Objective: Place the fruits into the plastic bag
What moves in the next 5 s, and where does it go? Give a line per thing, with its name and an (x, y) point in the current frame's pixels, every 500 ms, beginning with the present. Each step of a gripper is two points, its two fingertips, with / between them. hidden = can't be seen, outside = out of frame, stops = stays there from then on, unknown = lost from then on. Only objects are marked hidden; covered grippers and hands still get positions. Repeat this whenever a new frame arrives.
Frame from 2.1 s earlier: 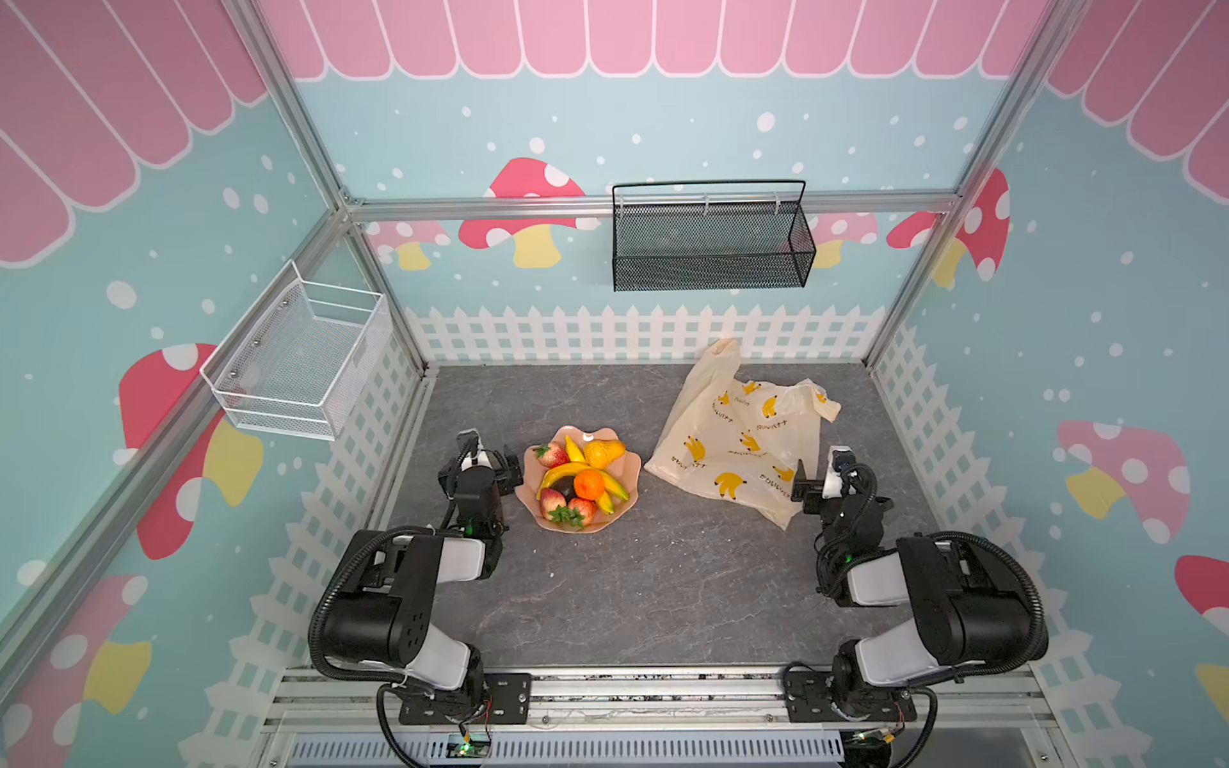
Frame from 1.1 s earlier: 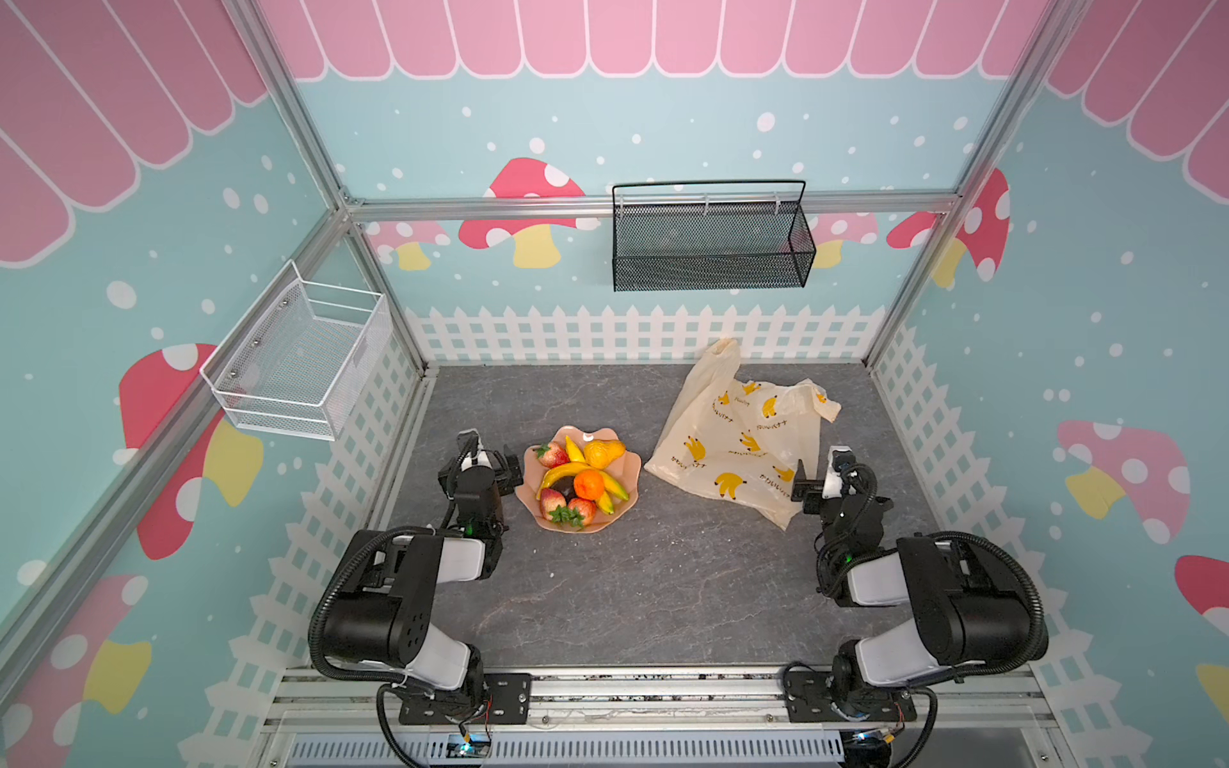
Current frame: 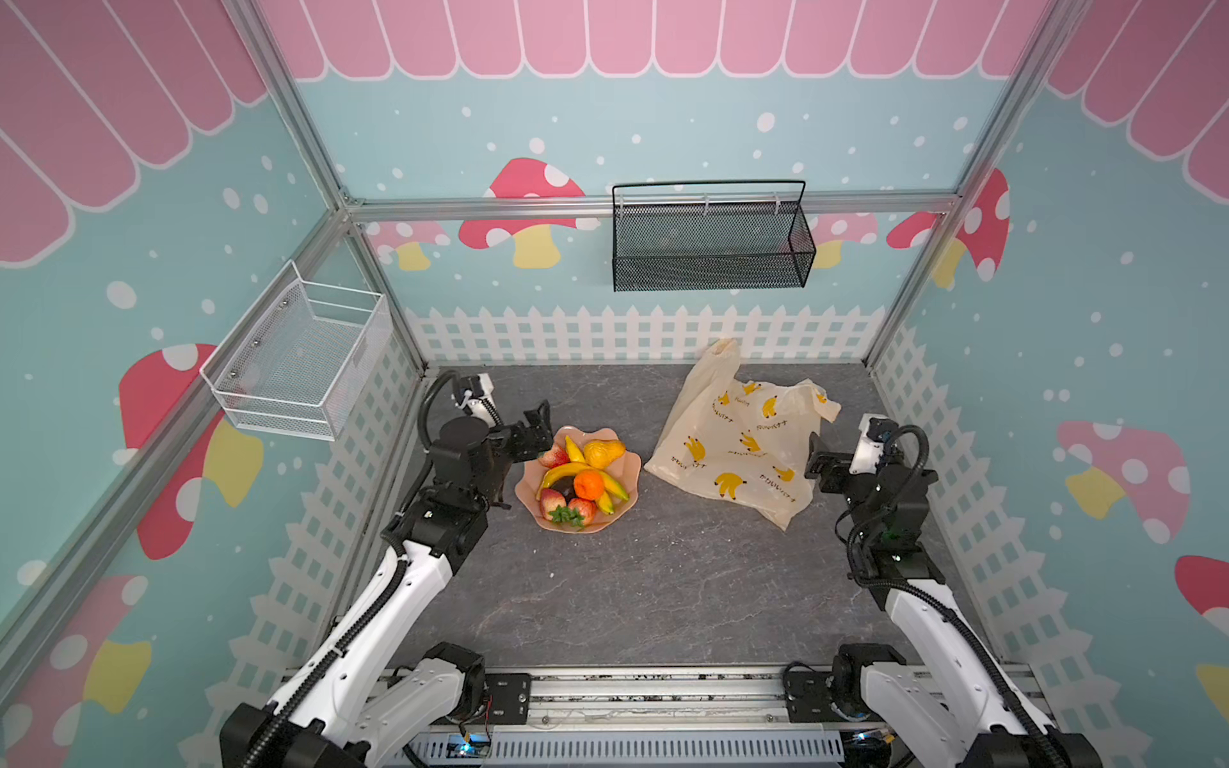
beige plastic bag with banana print: (739, 438) (739, 438) (739, 438) (749, 447) (764, 456) (768, 456) (752, 454) (746, 468) (762, 465) (791, 461) (772, 461)
left gripper: (528, 411)/(547, 403) (610, 449)/(625, 439) (691, 488)/(703, 474) (697, 501)/(710, 484) (699, 501)/(712, 481) (694, 480)/(707, 465) (682, 454)/(698, 446) (682, 452)/(697, 445) (694, 425)/(707, 414) (697, 359)/(701, 338) (696, 468)/(698, 444)
right gripper: (812, 436)/(832, 442) (802, 463)/(815, 458) (791, 490)/(799, 474) (790, 511)/(799, 501) (780, 526)/(790, 516) (769, 515)/(782, 504) (782, 473)/(798, 456) (793, 465)/(806, 444) (771, 480)/(783, 461) (774, 493)/(764, 468) (752, 440)/(744, 414)

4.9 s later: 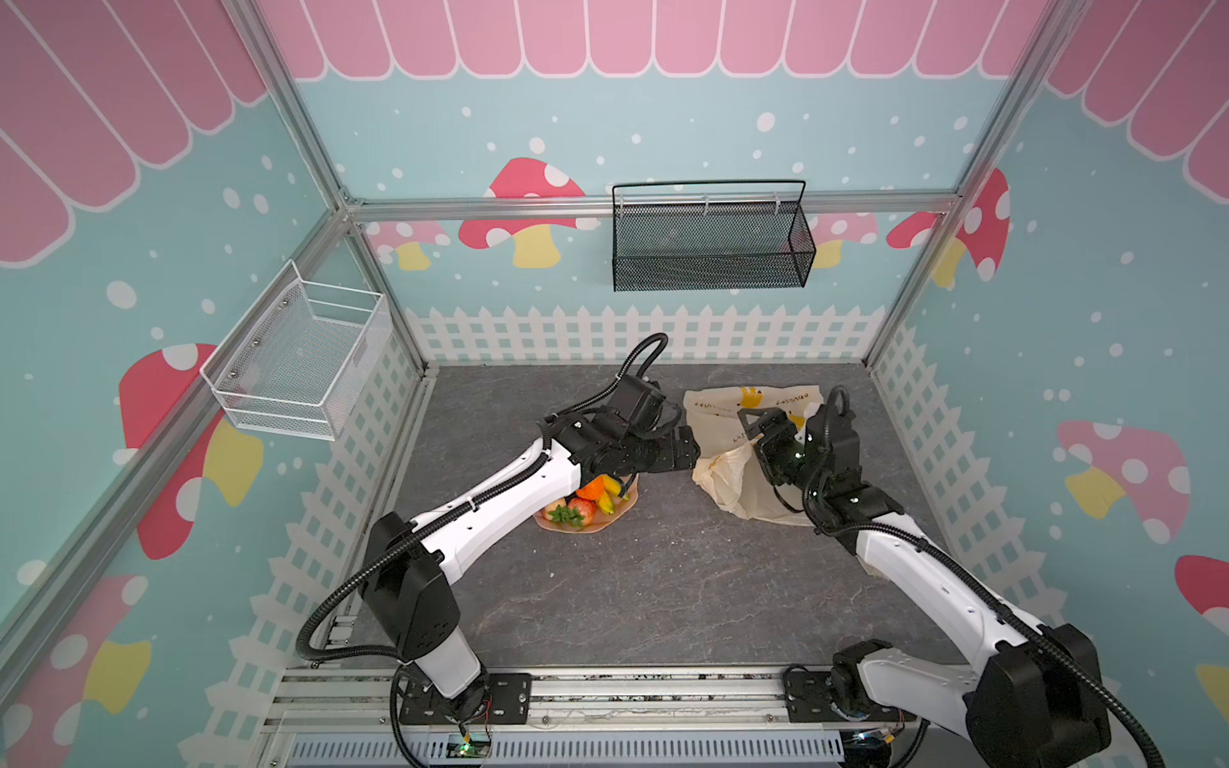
beige plastic bag with banana print: (772, 461) (772, 463) (770, 463) (768, 462) (764, 458) (758, 444) (757, 453) (756, 476) stops
left gripper: (693, 467)/(695, 442) (713, 480)/(715, 459) (728, 495)/(726, 472) (733, 489)/(729, 472) (718, 474)/(714, 462) (689, 442)/(685, 430) (678, 453)/(680, 432) (630, 455)/(633, 433) (598, 479)/(622, 473) (586, 486)/(614, 484) (578, 491)/(609, 491)
right gripper: (753, 438)/(741, 411) (753, 463)/(758, 440) (770, 503)/(770, 480) (791, 499)/(791, 483) (785, 486)/(787, 471) (781, 432)/(785, 419) (768, 428)/(772, 420) (762, 448)/(766, 442) (758, 453)/(762, 448) stops

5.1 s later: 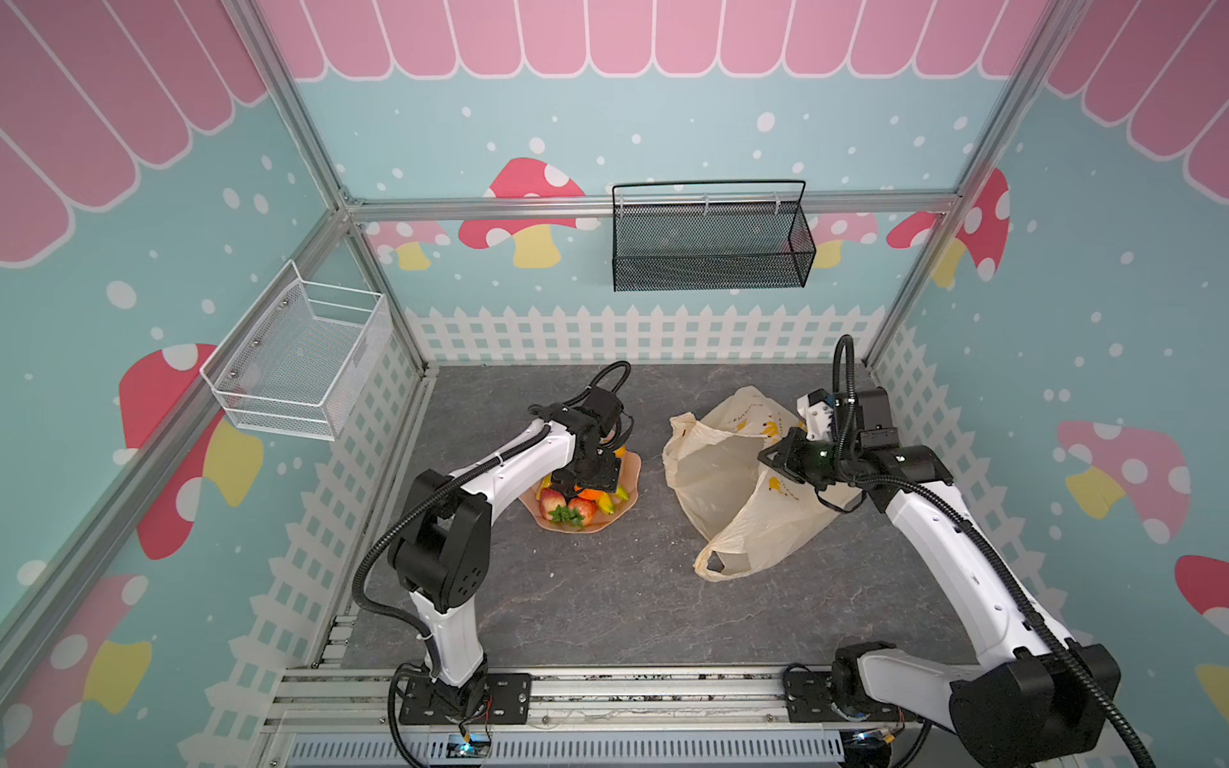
orange: (590, 484) (590, 483) (592, 477) (610, 450) (651, 467) (682, 499) hidden hidden hidden hidden hidden
left gripper: (578, 492)/(609, 492) (578, 489)/(605, 490) (579, 481)/(606, 483) (601, 458)/(626, 452) (645, 485)/(664, 462) (680, 521)/(701, 499) (710, 533)/(730, 510) (729, 528)/(746, 504) (735, 510)/(751, 487) (731, 503)/(748, 478) (726, 498)/(740, 470)

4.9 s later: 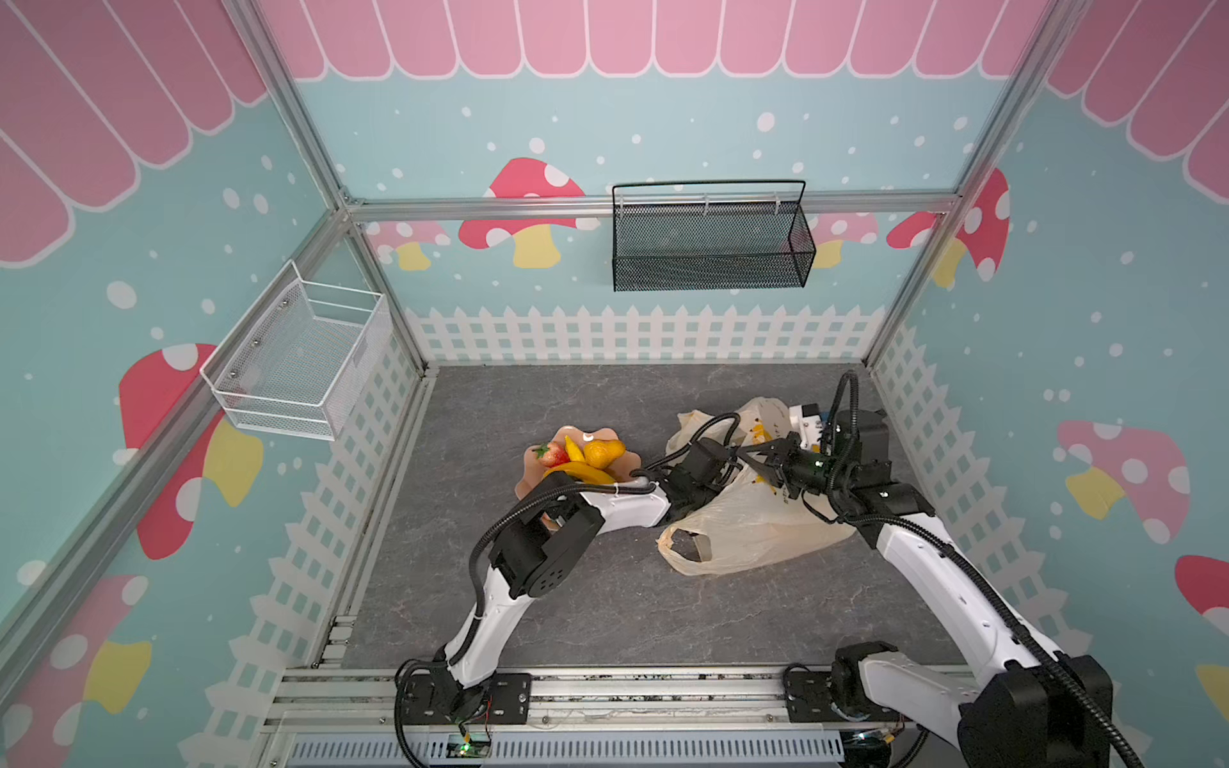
left gripper: (728, 499)/(743, 472) (720, 493)/(731, 464) (719, 491)/(730, 462) (719, 489)/(728, 460) (699, 484)/(710, 457) (659, 476)/(670, 452) (618, 468)/(631, 448) (591, 482)/(613, 458) (576, 493)/(604, 467) (575, 492)/(599, 469) (574, 492)/(594, 470)

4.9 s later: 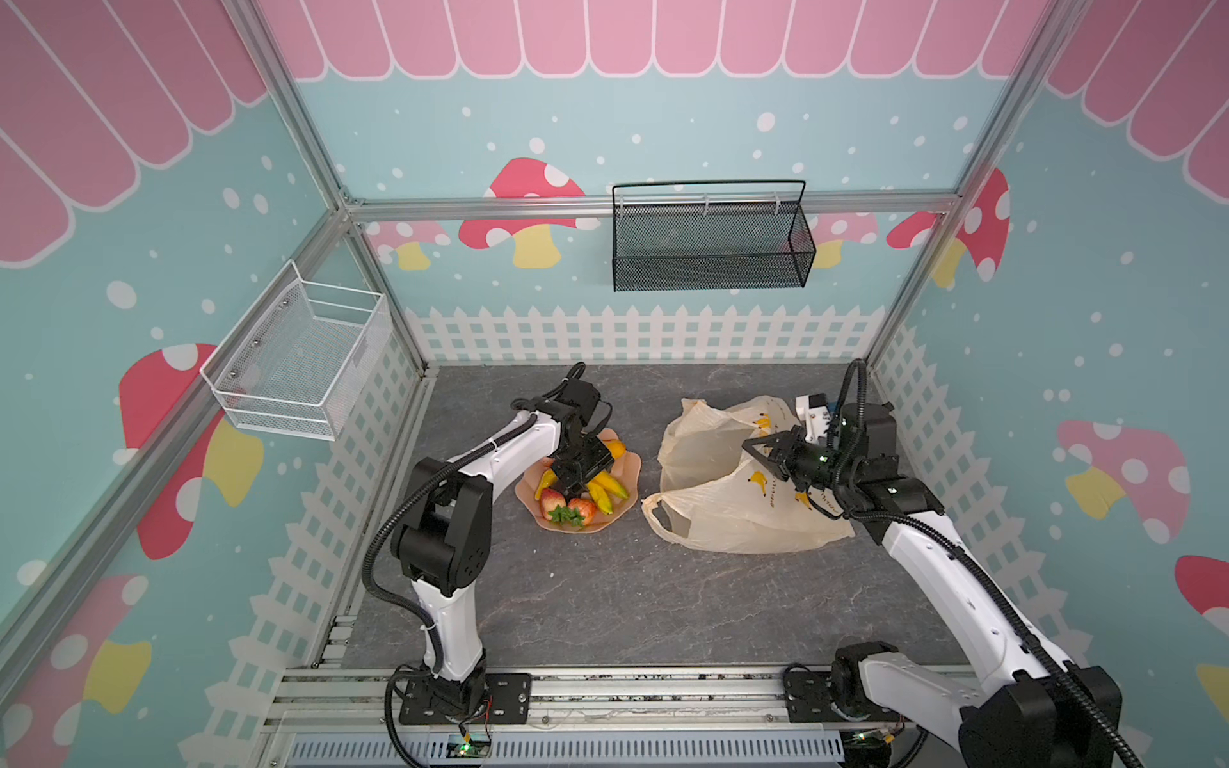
yellow banana: (582, 476) (579, 478) (577, 477) (576, 475) (578, 470) (581, 460) (598, 447) (619, 454) (638, 475) (661, 497) (684, 505)
left gripper: (574, 492)/(595, 470) (574, 492)/(590, 470) (574, 488)/(586, 468) (574, 483)/(586, 464) (577, 478)/(589, 459) (582, 466)/(594, 449) (604, 453)/(615, 437) (618, 470)/(630, 455) (631, 495)/(643, 480) (649, 518)/(663, 502) (673, 527)/(687, 510)

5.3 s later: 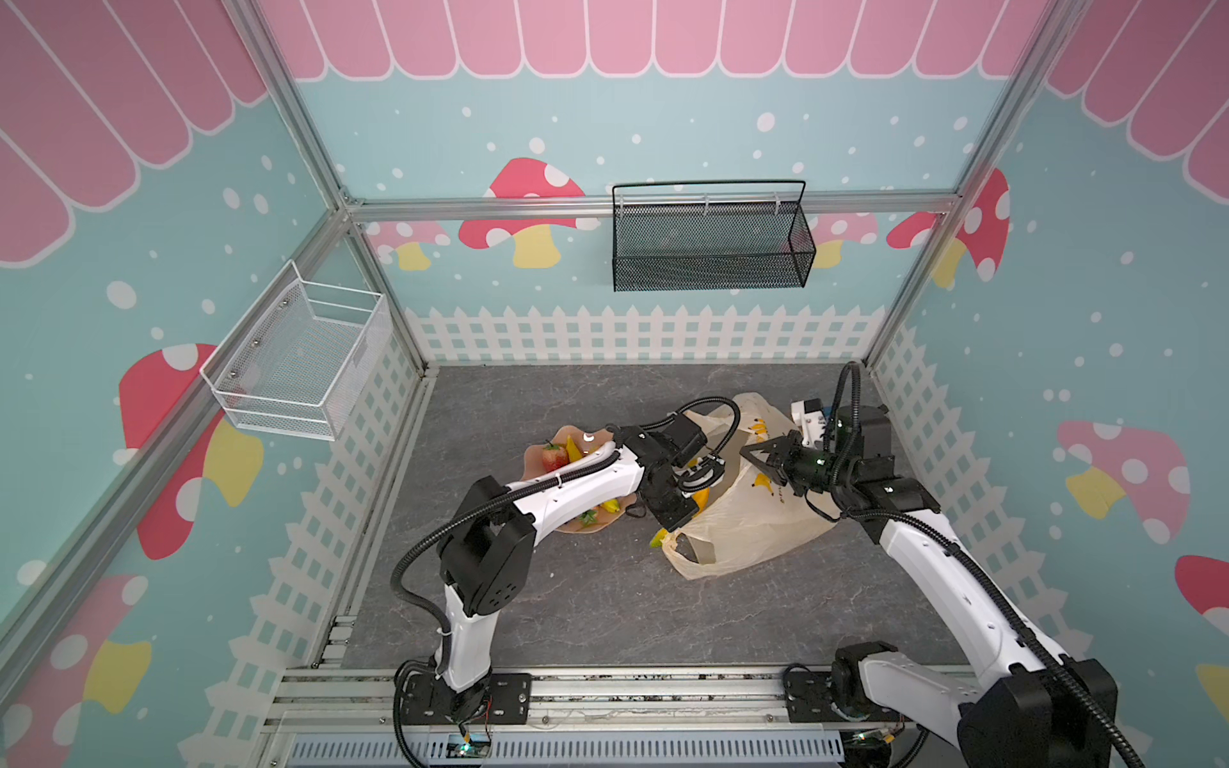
yellow banana: (693, 501) (714, 484) hidden hidden hidden hidden hidden (710, 463) stops
left gripper: (684, 522)/(697, 505) (703, 509)/(716, 492) (714, 497)/(728, 480) (717, 487)/(731, 469) (717, 478)/(728, 456) (707, 470)/(713, 444) (685, 463)/(686, 440) (659, 470)/(663, 447) (646, 482)/(651, 458) (618, 481)/(628, 459) (607, 486)/(626, 467)
right gripper: (739, 453)/(743, 447) (735, 455)/(739, 449) (728, 457)/(732, 451) (722, 459)/(726, 453) (719, 455)/(723, 450) (718, 447)/(722, 441) (717, 441)/(721, 435) (722, 455)/(726, 450) stops

